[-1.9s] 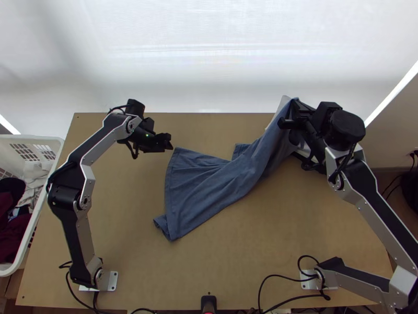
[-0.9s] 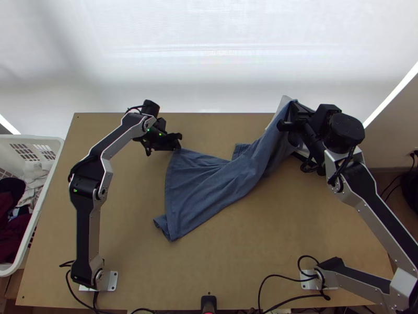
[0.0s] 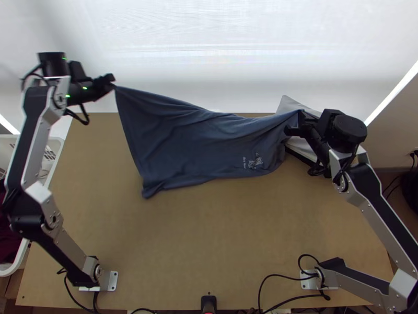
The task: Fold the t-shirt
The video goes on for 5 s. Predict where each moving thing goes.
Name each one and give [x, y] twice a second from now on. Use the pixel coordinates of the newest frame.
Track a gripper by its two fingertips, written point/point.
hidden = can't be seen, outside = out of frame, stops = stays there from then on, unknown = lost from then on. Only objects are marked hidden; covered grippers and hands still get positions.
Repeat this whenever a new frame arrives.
blue t-shirt: [194, 143] [186, 135] [181, 118] [191, 56] [209, 126] [199, 189] [196, 210] [199, 206] [203, 205] [204, 204] [201, 196]
robot's left gripper: [114, 84]/[114, 84] [69, 68]/[86, 56] [41, 55]/[66, 39] outside outside outside/[8, 109] [48, 147]/[76, 138] [77, 145]/[100, 137] [97, 152]/[120, 147] [98, 158]/[122, 157] [91, 137]/[112, 131]
robot's right gripper: [300, 108]/[300, 108] [304, 86]/[304, 86] [301, 71]/[301, 71] outside outside [406, 161]/[406, 161] [324, 167]/[324, 167] [284, 152]/[284, 152] [285, 143]/[285, 143] [286, 142]/[286, 142] [282, 131]/[282, 131]

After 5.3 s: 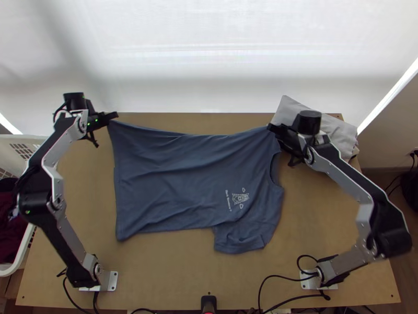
robot's left gripper: [97, 121]/[117, 114] [112, 110]/[112, 110] [98, 114]/[98, 114] [96, 119]/[96, 119] [99, 145]/[99, 145] [97, 152]/[97, 152] [96, 169]/[96, 169] [97, 217]/[97, 217] [113, 234]/[113, 234] [119, 230]/[119, 230] [119, 227]/[119, 227]
robot's right gripper: [276, 125]/[276, 125] [269, 115]/[269, 115] [286, 135]/[286, 135] [287, 188]/[287, 188] [281, 218]/[281, 218] [273, 218]/[273, 218] [268, 217]/[268, 217] stops

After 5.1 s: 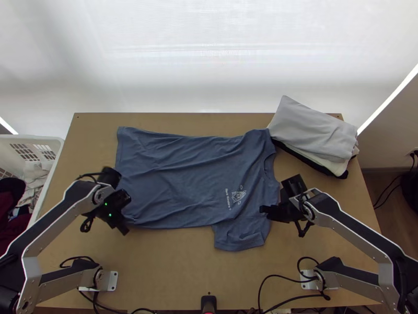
blue t-shirt: [197, 183] [195, 166] [192, 149] [196, 149] [198, 154] stops
robot's left gripper: [120, 219]/[120, 219] [115, 169]/[115, 169] [99, 130]/[99, 130] [96, 133]/[96, 133] [115, 147]/[115, 147] [129, 133]/[129, 133] [126, 139]/[126, 139] [126, 146]/[126, 146] [131, 149]/[131, 149] [135, 149]/[135, 149] [132, 152]/[132, 152]
robot's right gripper: [267, 215]/[267, 215] [279, 168]/[279, 168] [288, 118]/[288, 118] [289, 121]/[289, 121] [278, 142]/[278, 142] [268, 146]/[268, 146] stops

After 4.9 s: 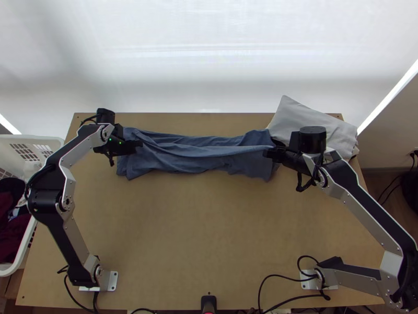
blue t-shirt: [197, 154] [197, 154] [197, 154] [199, 146] [201, 114] [200, 112] [204, 154] [209, 196] [205, 210] [201, 224] [197, 209]
robot's left gripper: [133, 151]/[133, 151] [132, 153]/[132, 153] [133, 152]/[133, 152] [114, 119]/[114, 119] [73, 84]/[101, 78] [29, 57]/[62, 50] outside outside [51, 169]/[78, 163] [90, 150]/[94, 149] [86, 146]/[107, 139]
robot's right gripper: [269, 148]/[269, 148] [269, 148]/[269, 148] [270, 147]/[270, 147] [277, 134]/[277, 134] [305, 67]/[305, 67] [335, 20]/[335, 20] outside outside [319, 165]/[319, 165] [285, 152]/[285, 152] [270, 143]/[270, 143]

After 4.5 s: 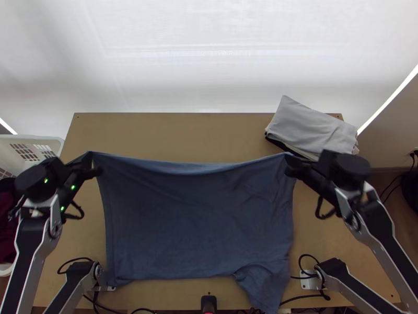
blue t-shirt: [201, 224] [197, 209] [192, 195] [191, 192] [191, 195] [192, 199] [192, 202] stops
robot's left gripper: [90, 150]/[94, 149] [86, 146]/[107, 139] [89, 128]/[109, 121] [95, 130]/[115, 122] [93, 137]/[113, 129] [90, 147]/[110, 139] [94, 159]/[111, 153] [107, 169]/[107, 169] [95, 168]/[95, 168] [92, 165]/[92, 165] [92, 166]/[92, 166]
robot's right gripper: [285, 152]/[285, 152] [270, 143]/[270, 143] [266, 131]/[266, 131] [266, 129]/[266, 129] [268, 142]/[268, 142] [266, 151]/[266, 151] [267, 164]/[267, 164] [268, 172]/[268, 172] [279, 187]/[279, 187] [279, 238]/[279, 238] [270, 240]/[270, 240]

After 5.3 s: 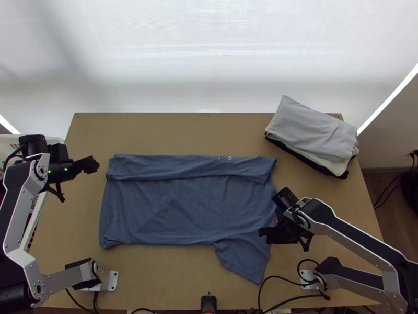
blue t-shirt: [192, 205] [192, 205] [192, 205] [192, 205] [192, 205] [193, 204] [197, 201] [200, 194] [195, 183] [193, 176] [193, 175]
robot's left gripper: [90, 167]/[90, 167] [95, 184]/[95, 184] [96, 214]/[96, 214] [100, 242]/[100, 242] [105, 245]/[105, 245] [105, 241]/[105, 241] [104, 228]/[104, 228] [106, 199]/[106, 199] [96, 172]/[117, 184] [98, 153]/[120, 164] [102, 155]/[123, 164]
robot's right gripper: [270, 241]/[270, 241] [269, 241]/[269, 241] [269, 241]/[269, 241] [269, 241]/[269, 241] [269, 241]/[269, 241] [270, 240]/[270, 240] [272, 232]/[272, 232] [270, 210]/[270, 210] [273, 187]/[273, 187] [272, 167]/[272, 167] [267, 154]/[267, 154]

